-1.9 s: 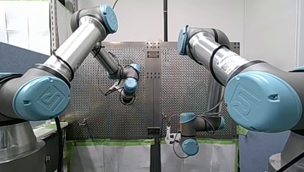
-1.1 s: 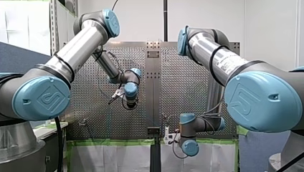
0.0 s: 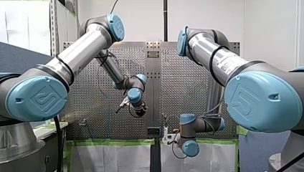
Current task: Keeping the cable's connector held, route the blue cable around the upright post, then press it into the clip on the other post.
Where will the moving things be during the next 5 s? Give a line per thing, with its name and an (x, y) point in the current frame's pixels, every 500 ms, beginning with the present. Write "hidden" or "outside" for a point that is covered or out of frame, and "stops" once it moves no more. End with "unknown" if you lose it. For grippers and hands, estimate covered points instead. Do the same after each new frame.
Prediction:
blue cable: (121, 115) (121, 115) (121, 115) (121, 115) (121, 115) (121, 115) (121, 115) (122, 114) (123, 112) (125, 111) (125, 111)
robot's left gripper: (144, 114) (147, 122) (154, 128) (159, 132) (161, 131) (161, 131) (159, 128) (157, 126) (156, 123) (158, 120) (160, 117)
robot's right gripper: (177, 134) (177, 134) (176, 134) (176, 135) (175, 135) (175, 135) (175, 135) (178, 130) (179, 124) (183, 123) (185, 121)

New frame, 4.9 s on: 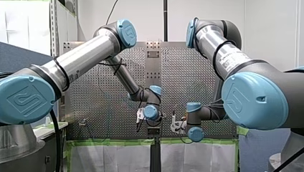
robot's left gripper: (160, 117) (158, 124) (158, 120) (157, 120) (157, 121) (159, 120) (158, 120) (154, 118) (153, 116) (153, 117) (153, 119)
robot's right gripper: (185, 122) (186, 120) (187, 119) (191, 118) (193, 118) (194, 118) (195, 118) (197, 115) stops

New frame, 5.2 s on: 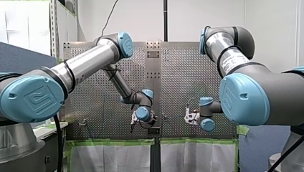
robot's left gripper: (154, 121) (155, 122) (155, 124) (160, 119) (161, 120) (160, 120) (160, 113) (155, 108) (150, 105) (144, 102) (141, 98)

